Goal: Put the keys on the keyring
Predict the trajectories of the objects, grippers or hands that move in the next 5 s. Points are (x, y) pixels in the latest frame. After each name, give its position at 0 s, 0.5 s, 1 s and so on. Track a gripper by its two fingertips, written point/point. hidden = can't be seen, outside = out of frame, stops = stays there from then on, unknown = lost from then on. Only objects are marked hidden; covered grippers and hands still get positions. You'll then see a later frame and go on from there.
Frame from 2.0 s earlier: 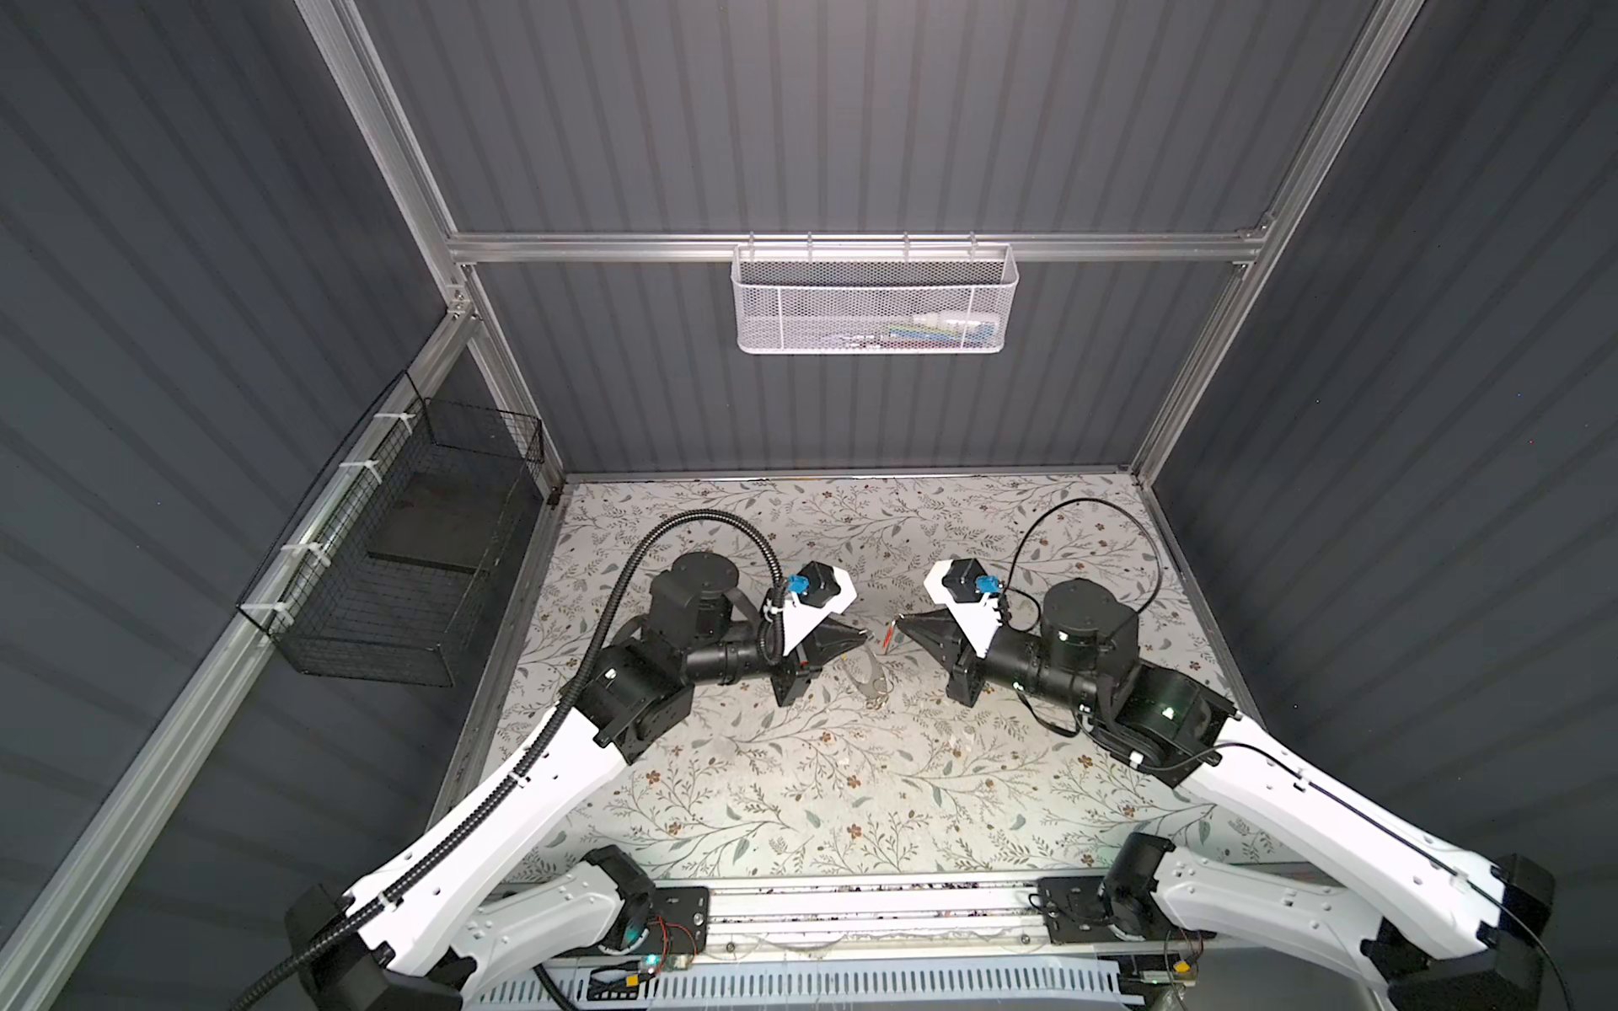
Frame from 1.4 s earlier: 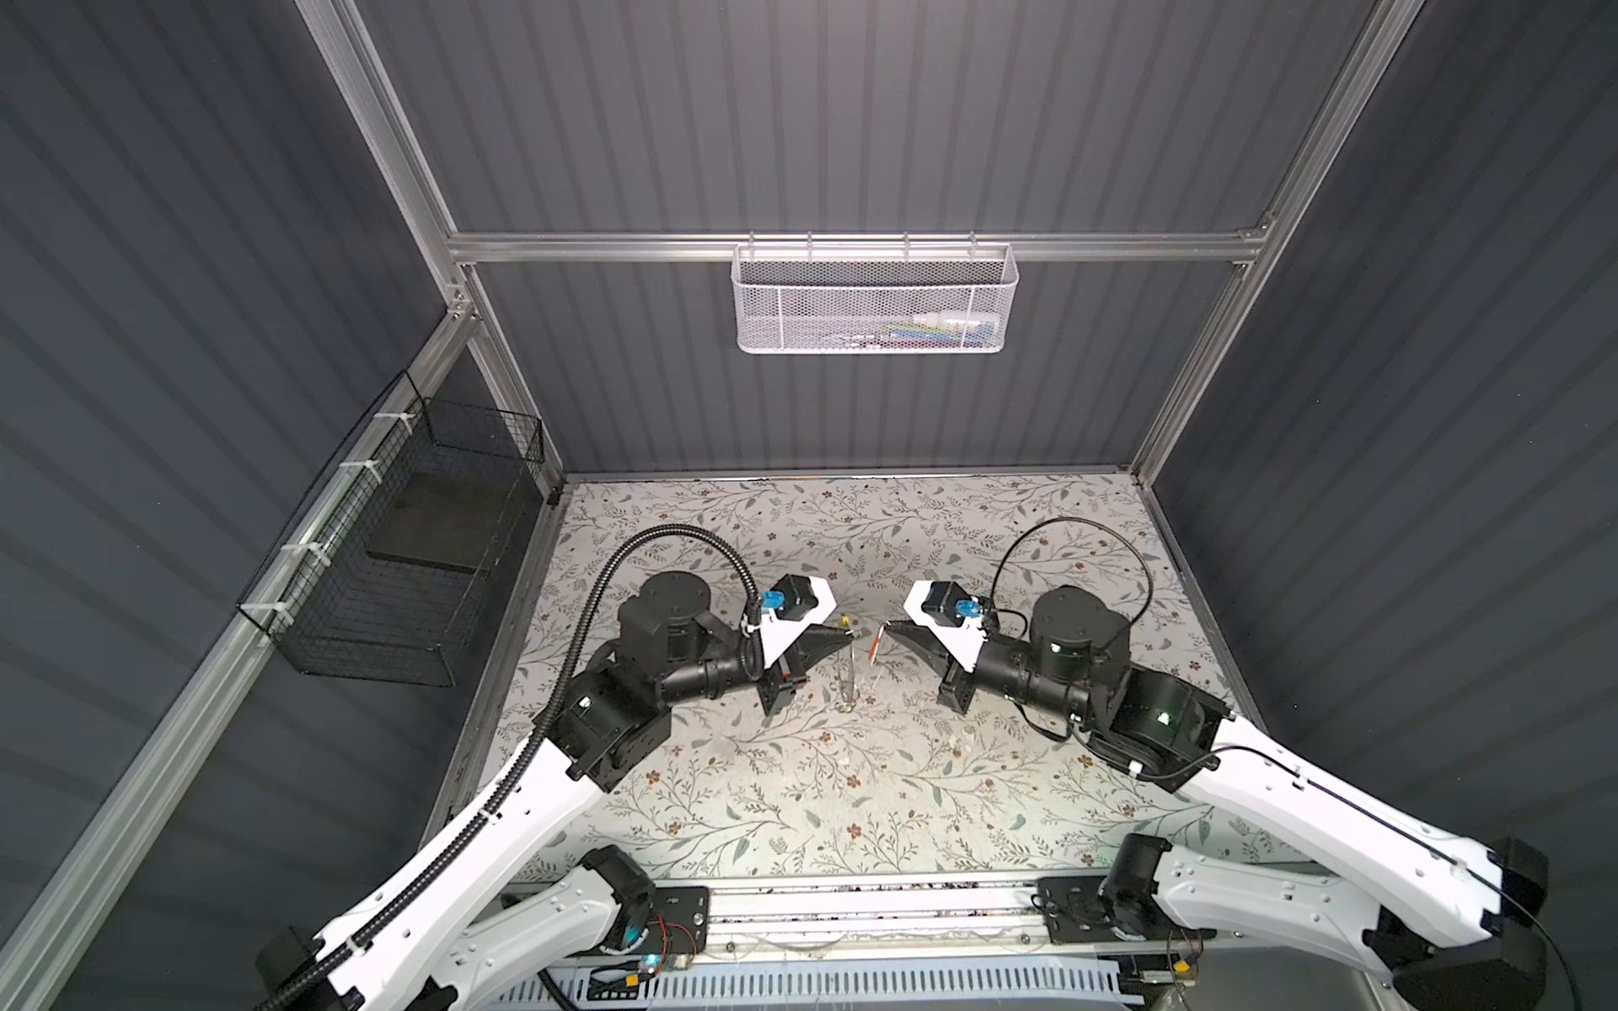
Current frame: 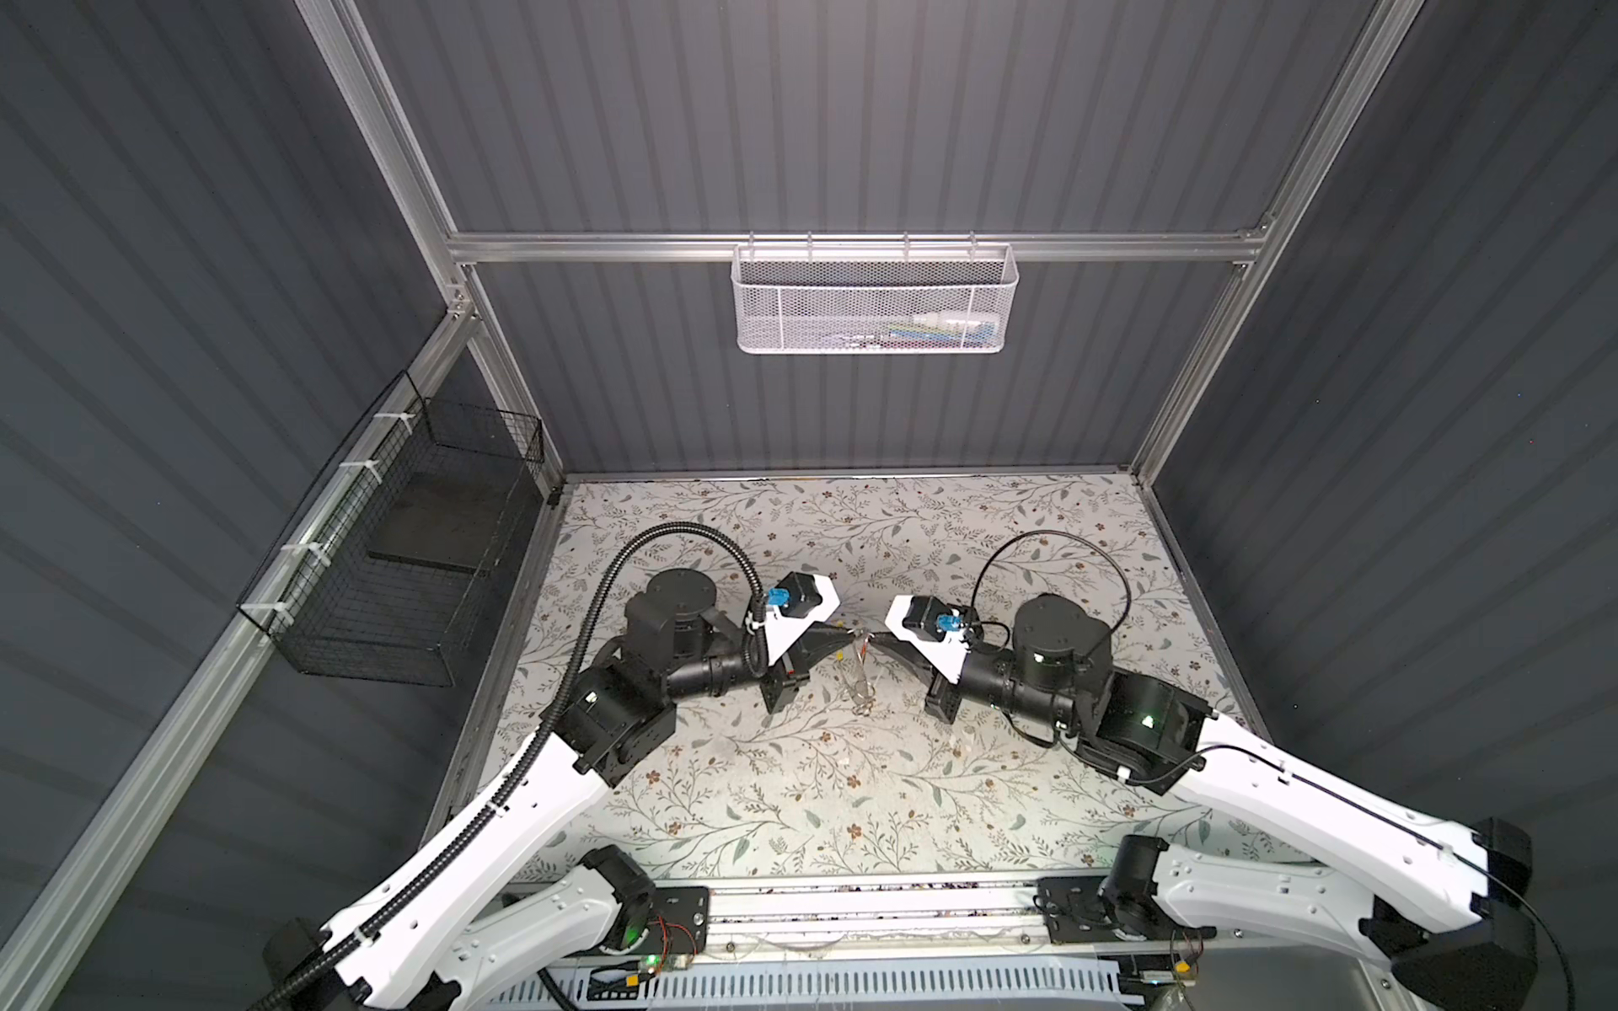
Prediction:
large metal keyring: (859, 675) (859, 675) (849, 666) (856, 668) (861, 669) (854, 668) (854, 670) (854, 671) (855, 672) (866, 658) (881, 643)
yellow-tagged key: (847, 629) (849, 629) (845, 625) (845, 625) (847, 627) (848, 627) (849, 627) (848, 628) (847, 628) (859, 617) (876, 603)
robot's left gripper: (852, 636)/(853, 638) (853, 637)/(853, 639) (849, 631)/(850, 633) (853, 635)/(853, 637) (852, 633)/(853, 636) (851, 633)/(852, 635) (853, 635)/(854, 637) (853, 635)/(854, 637) (848, 635)/(849, 637) (857, 619)/(858, 621) (878, 605)/(879, 606)
robot's right gripper: (873, 637)/(873, 637) (873, 634)/(873, 634) (872, 638)/(872, 638) (872, 635)/(872, 635) (872, 638)/(872, 638) (874, 637)/(874, 637) (874, 637)/(874, 637) (868, 644)/(868, 644) (864, 646)/(865, 646) (861, 665)/(873, 643) (925, 629)/(940, 606)

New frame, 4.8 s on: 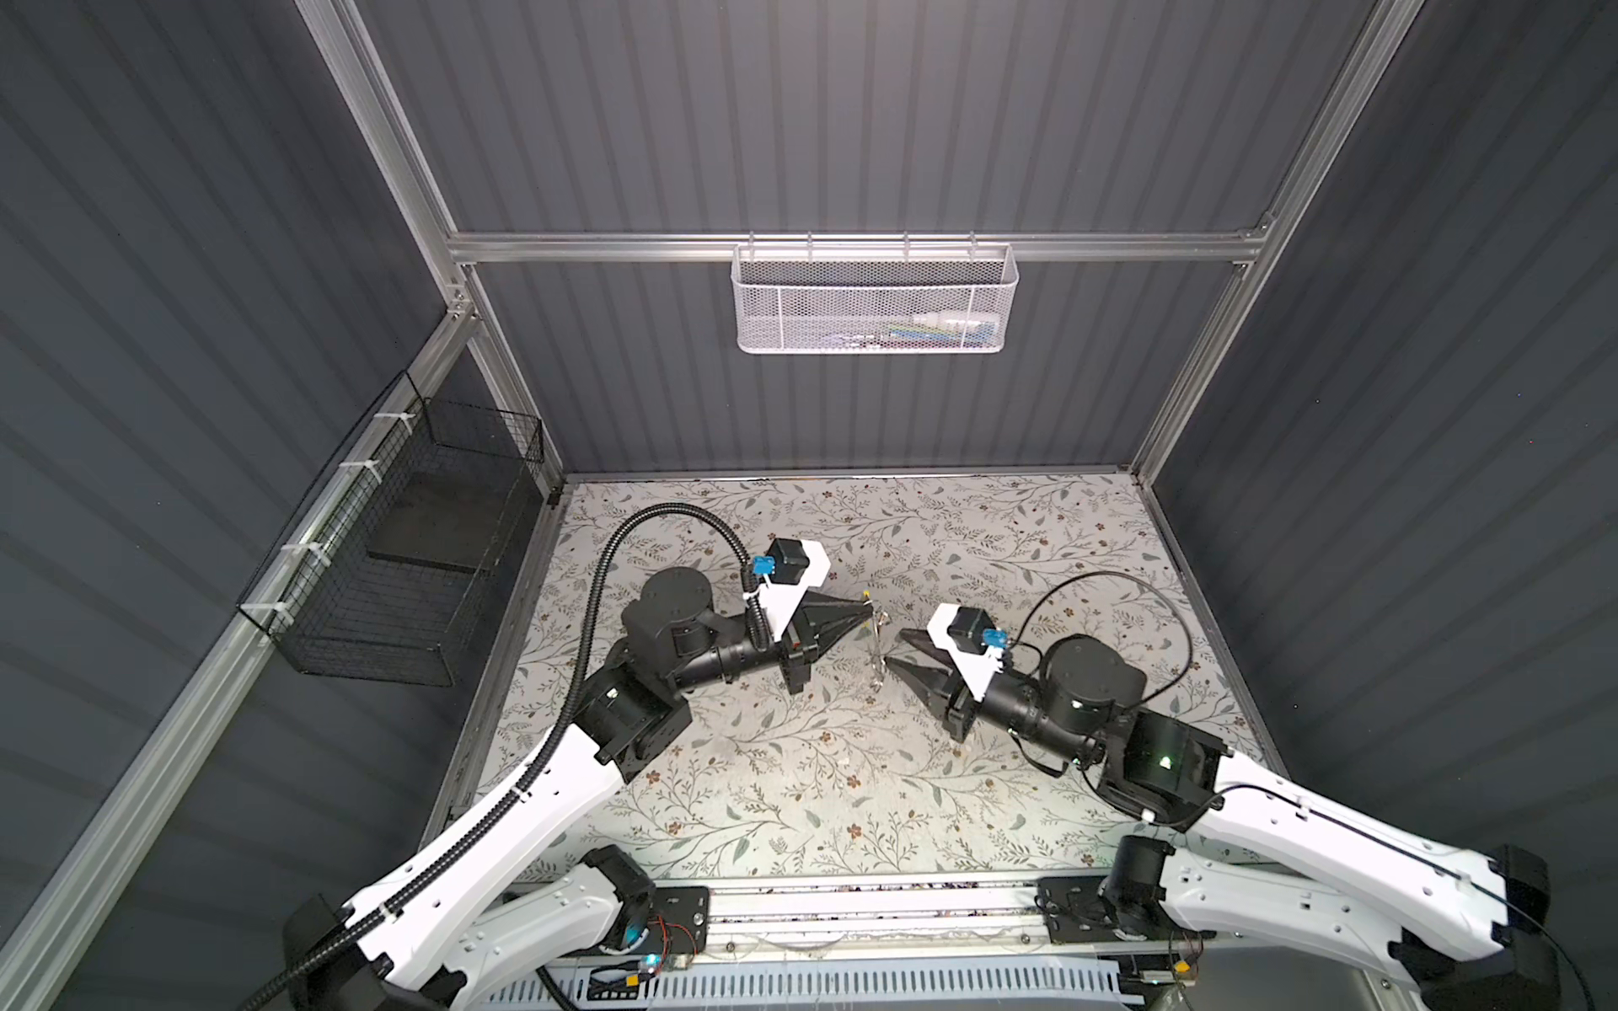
red-tagged key: (880, 637) (900, 627) (898, 630) (900, 634) (900, 632) (898, 632) (906, 637) (910, 647) (904, 657) stops
yellow-tagged key: (872, 609) (880, 596) (885, 592) (885, 594) (883, 592) (882, 591) (887, 612) (886, 635) (885, 645) stops
robot's right gripper: (887, 656)/(901, 632) (916, 616)/(923, 599) (904, 619)/(907, 605) (900, 608)/(903, 598) (897, 606)/(898, 599) (896, 605)/(897, 601) (903, 606)/(903, 605) (911, 617)/(911, 617) (903, 629)/(903, 629) stops

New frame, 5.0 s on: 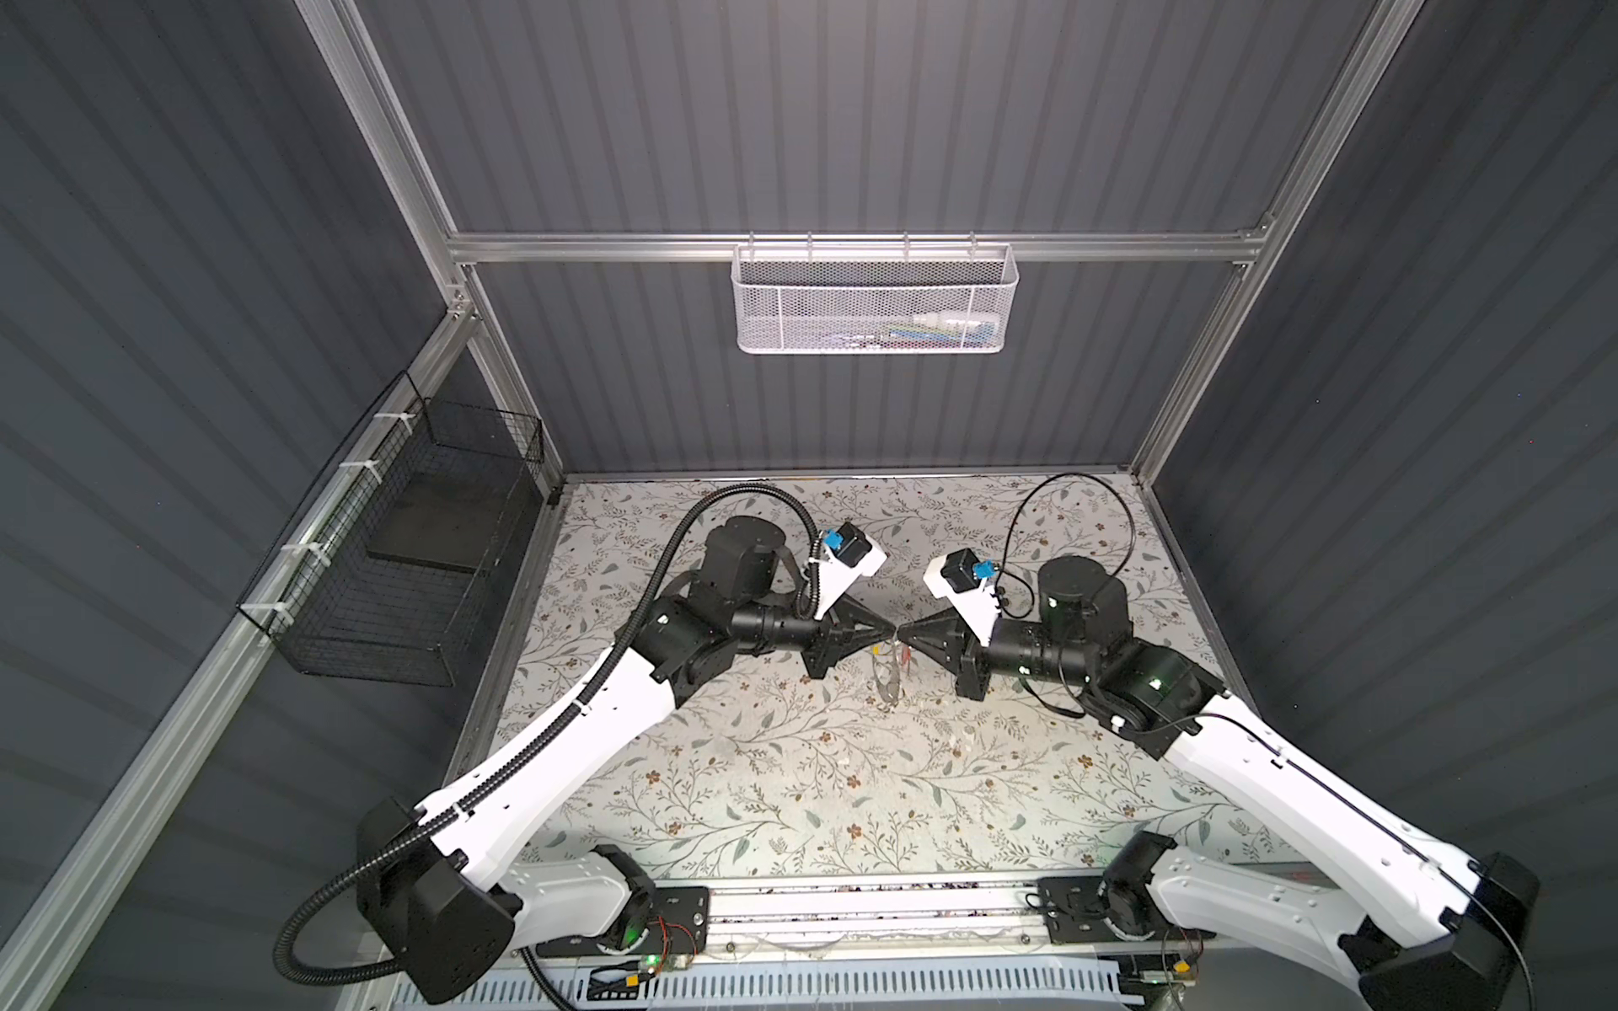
large metal keyring: (885, 670) (895, 672) (895, 671) (893, 655) (894, 645) (893, 640) (888, 635) (894, 630) stops
red-tagged key: (903, 660) (902, 665) (901, 663) (908, 640) (910, 625) (903, 627) (899, 627) (895, 613) stops
yellow-tagged key: (877, 650) (882, 652) (883, 651) (892, 627) (900, 606) (901, 606) (905, 602) (909, 590) stops
robot's left gripper: (892, 630)/(892, 631) (891, 630)/(894, 636) (893, 632)/(894, 633) (891, 615)/(892, 617) (896, 599)/(897, 600) (896, 598)/(897, 600) (898, 592)/(898, 594) (904, 584)/(905, 585) stops
robot's right gripper: (899, 633)/(900, 633) (900, 636)/(900, 636) (899, 633)/(899, 633) (925, 613)/(932, 602) (922, 614)/(928, 600) (910, 620)/(913, 614) (909, 617)/(910, 617) (900, 619)/(903, 613) (928, 601)/(931, 592) (910, 588)/(911, 581) (909, 584)/(909, 579)

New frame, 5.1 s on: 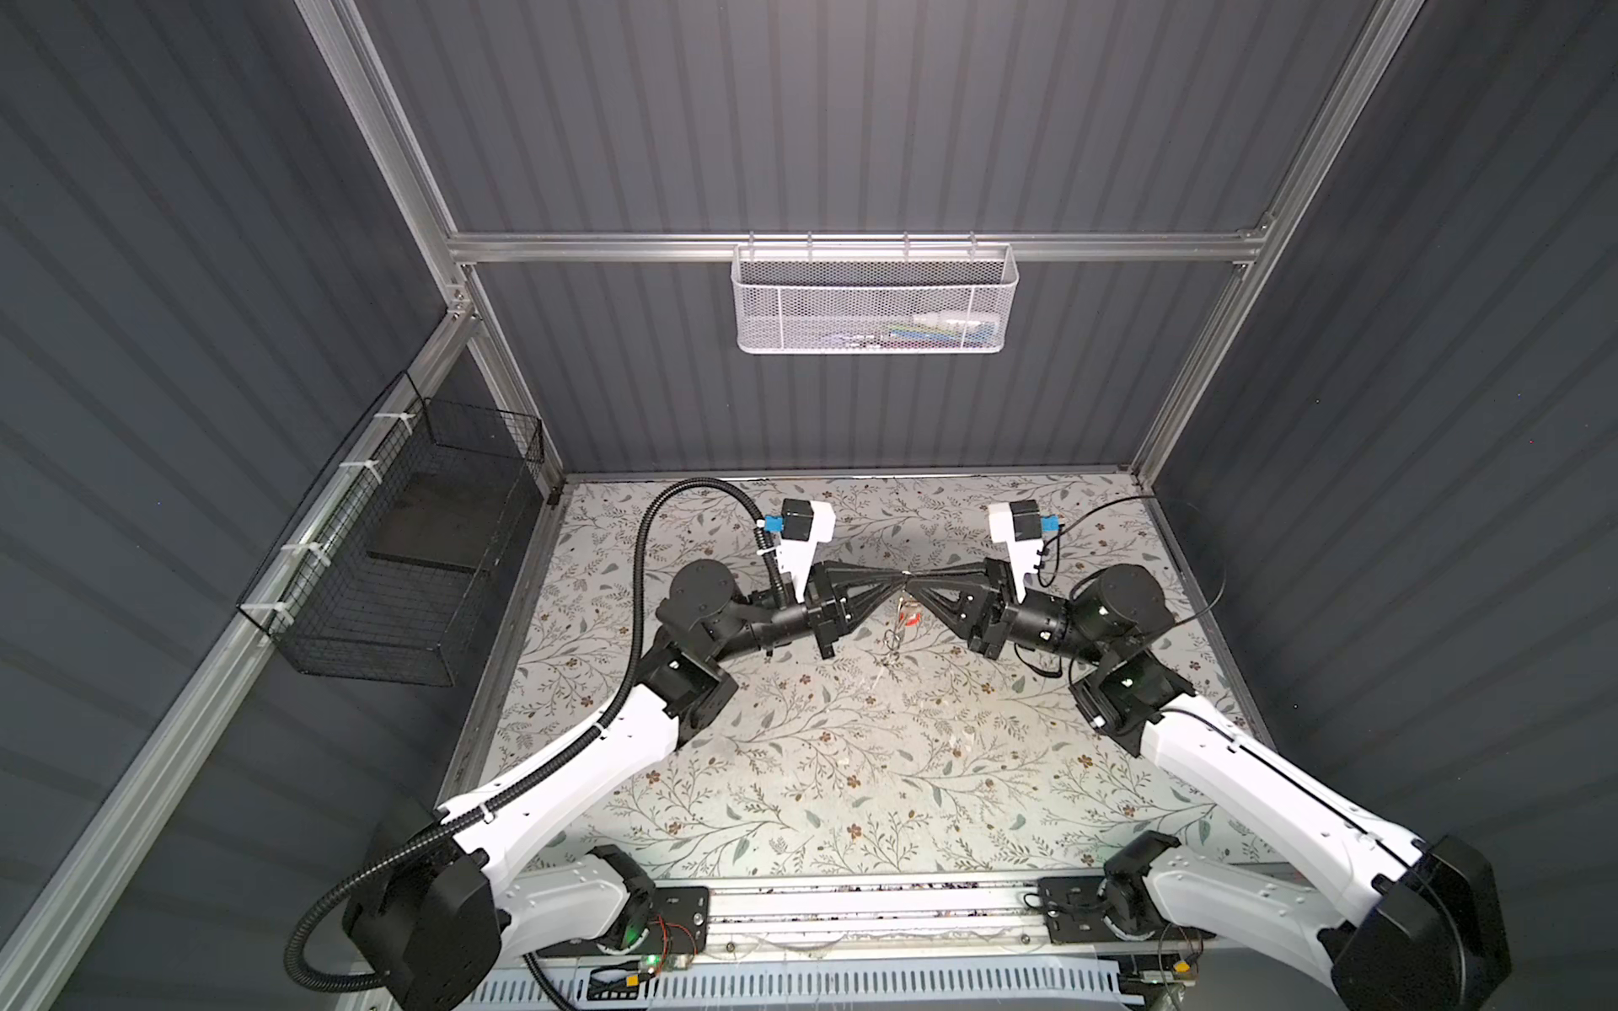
large metal keyring: (895, 622) (895, 624) (905, 639) (897, 663) (892, 675) (890, 682) (900, 665) (898, 622) stops
red-tagged key: (908, 614) (908, 617) (919, 631) (910, 650) (908, 662) (900, 670) (913, 650) (910, 612) (913, 603) (913, 611) (901, 616)
yellow-tagged key: (903, 581) (903, 584) (907, 603) (902, 628) (898, 639) (885, 660) (900, 632) (898, 586) (898, 574) (896, 582) (891, 602)
robot's left gripper: (902, 578)/(903, 579) (901, 578)/(902, 580) (892, 585)/(897, 593) (887, 618)/(892, 627) (891, 632)/(894, 639) (895, 643)/(896, 644) (897, 627)/(897, 628) (894, 584)/(894, 586) stops
robot's right gripper: (907, 583)/(908, 579) (907, 584)/(907, 584) (917, 604)/(917, 604) (907, 627)/(907, 627) (902, 637)/(902, 637) (900, 642)/(900, 642) (919, 624)/(923, 615) (930, 598)/(932, 589) (920, 584)/(920, 577) (915, 585)/(915, 584) (906, 587)/(906, 587)

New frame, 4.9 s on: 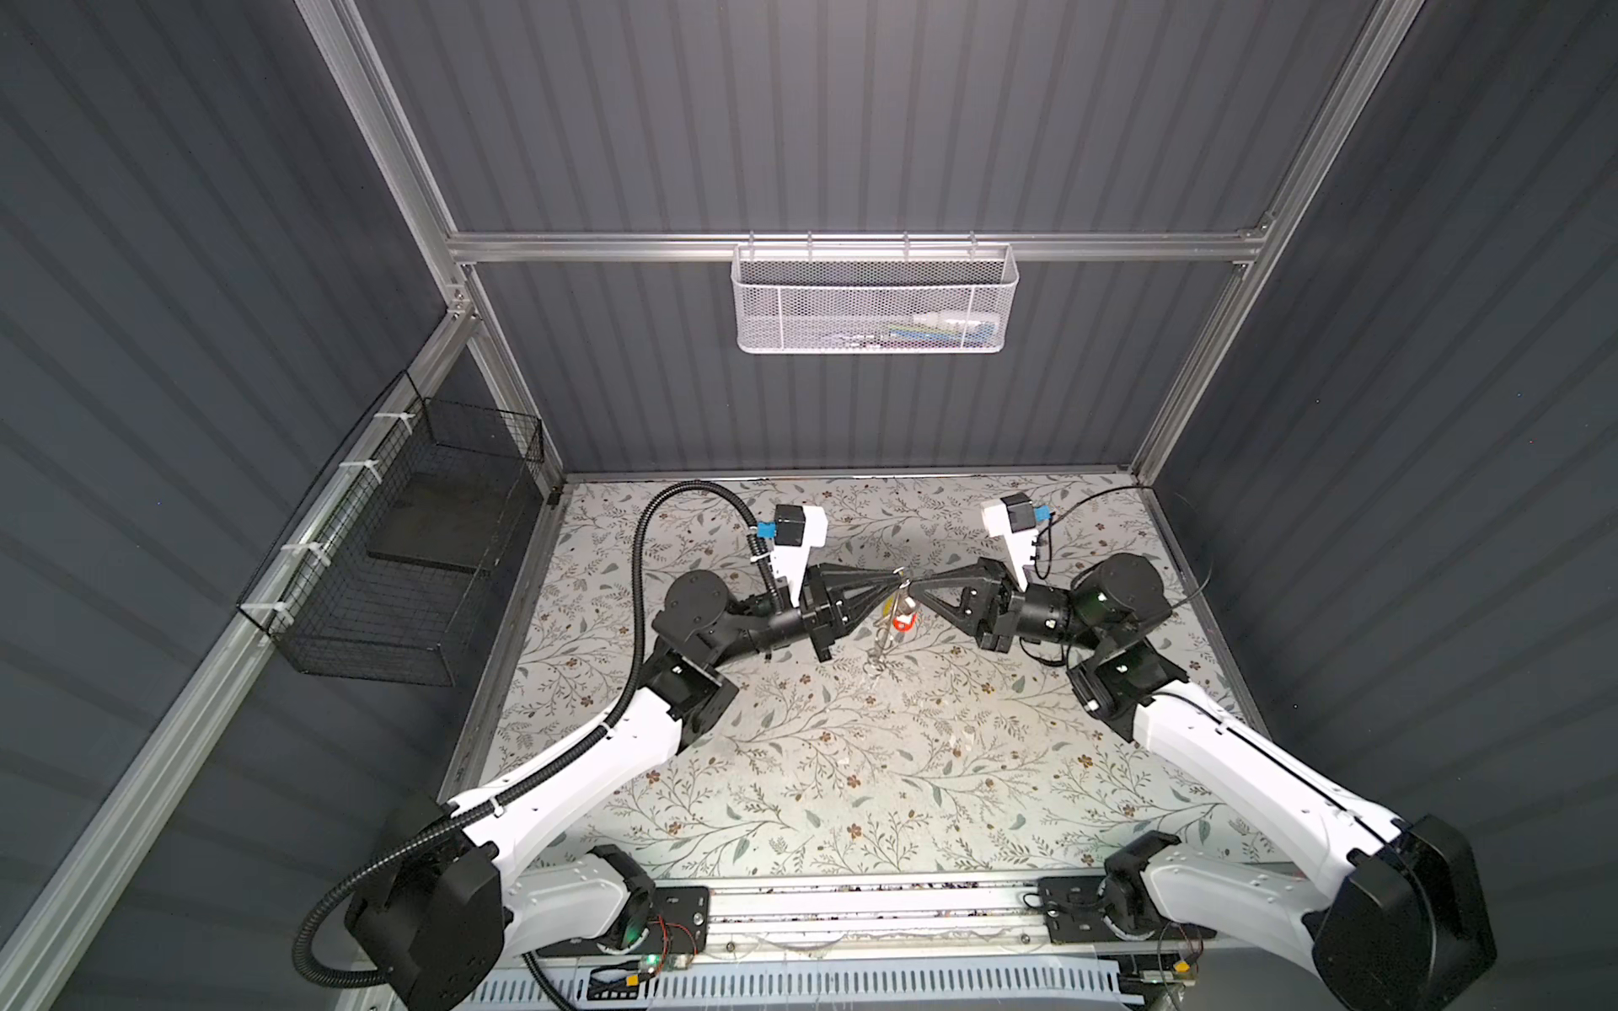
large metal keyring: (887, 622) (875, 614) (886, 617) (904, 619) (899, 619) (896, 622) (900, 634) (910, 652) (890, 677) stops
red-tagged key: (903, 617) (895, 612) (901, 609) (910, 609) (910, 611) (915, 611) (915, 619) (918, 637) (900, 670) stops
yellow-tagged key: (890, 604) (898, 591) (904, 580) (916, 583) (908, 578) (906, 579) (910, 594) (908, 617) (892, 650) stops
robot's left gripper: (900, 579)/(900, 580) (901, 575)/(902, 576) (903, 577)/(903, 578) (903, 577)/(903, 578) (903, 578)/(904, 579) (902, 577)/(903, 578) (896, 580)/(900, 587) (899, 595)/(903, 604) (884, 634)/(888, 644) (886, 646)/(889, 654) (889, 655)/(890, 656)
robot's right gripper: (909, 588)/(909, 588) (898, 592)/(897, 589) (926, 596)/(927, 587) (927, 585)/(928, 575) (911, 585)/(912, 577) (908, 579)/(908, 579) (916, 593)/(916, 593) (914, 624)/(914, 623) (900, 651)/(900, 651) stops

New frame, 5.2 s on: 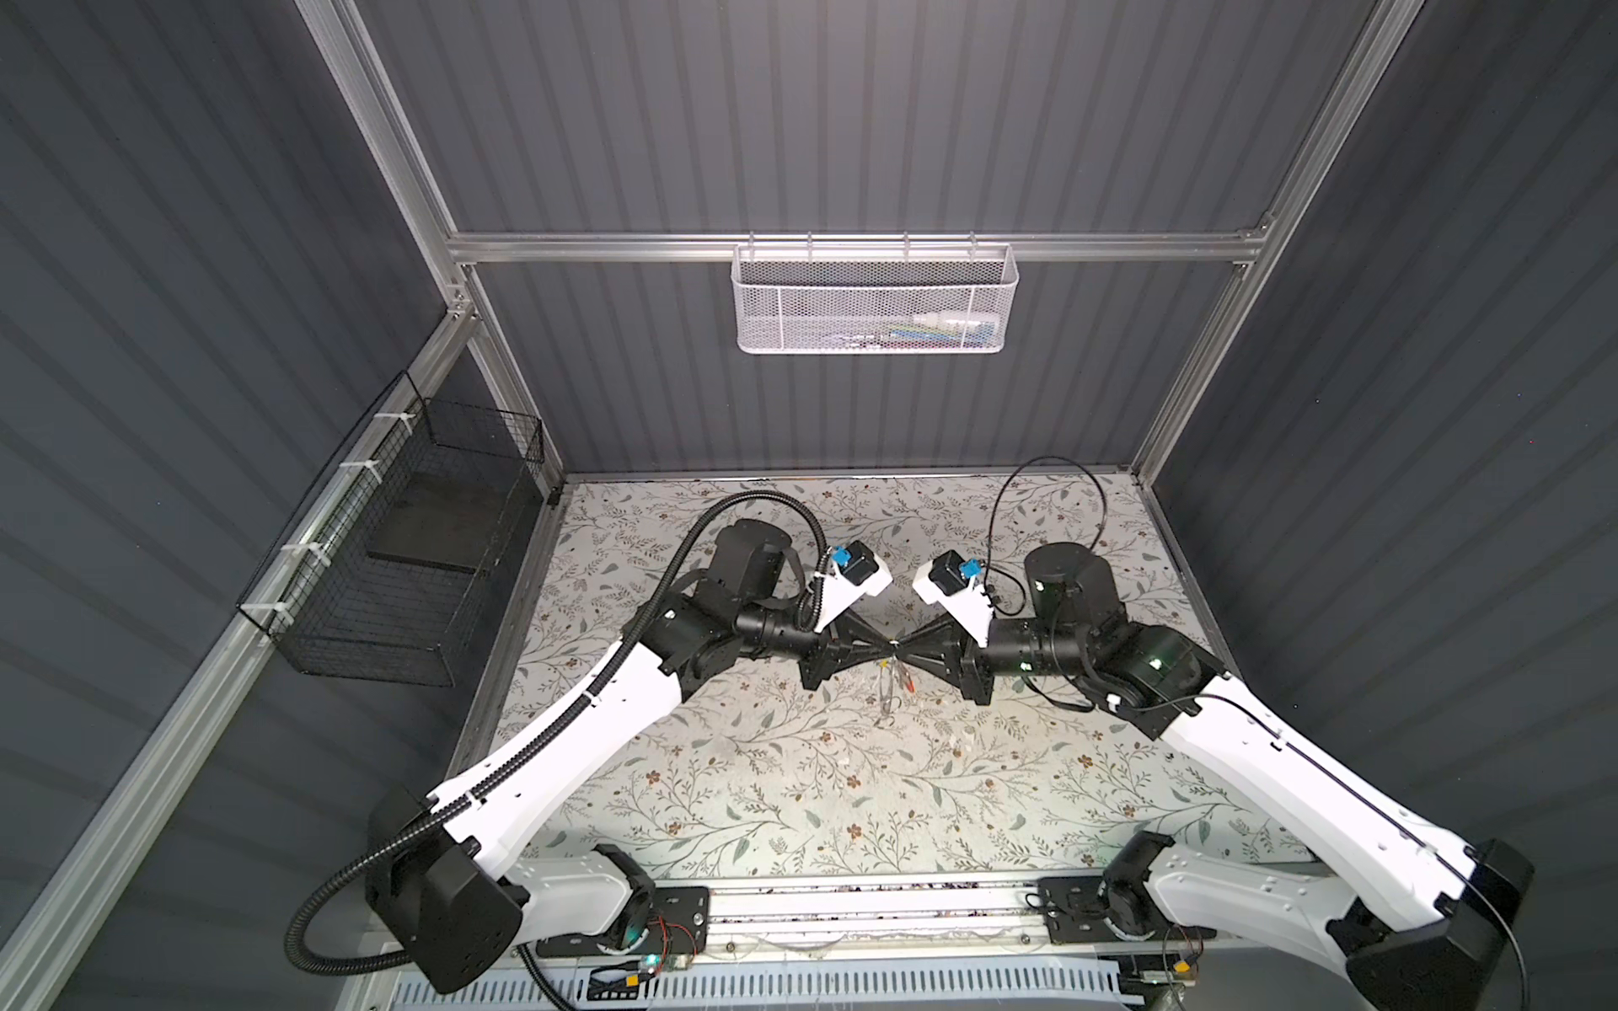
large metal keyring: (887, 687) (893, 663) (895, 639) (903, 637) (899, 637) (905, 637) (890, 617) (890, 622) (880, 617) (900, 622) (903, 629)
red-tagged key: (903, 677) (914, 654) (923, 627) (919, 624) (914, 624) (915, 627) (908, 604) stops
yellow-tagged key: (890, 660) (896, 637) (892, 617) (910, 595) stops
robot's left gripper: (892, 650)/(893, 651) (897, 618)/(898, 620) (904, 594)/(905, 596) (905, 595)/(906, 596) (907, 596)/(907, 598) (906, 594)/(907, 595) (903, 574)/(904, 575) (909, 581)/(910, 583) stops
robot's right gripper: (897, 653)/(899, 646) (935, 618)/(938, 610) (928, 605)/(928, 597) (924, 604)/(924, 598) (919, 601)/(919, 601) (918, 599)/(918, 599) (909, 585)/(909, 584) (911, 598)/(910, 593) (933, 599)/(934, 591) (921, 594)/(922, 585) (915, 587)/(917, 581)

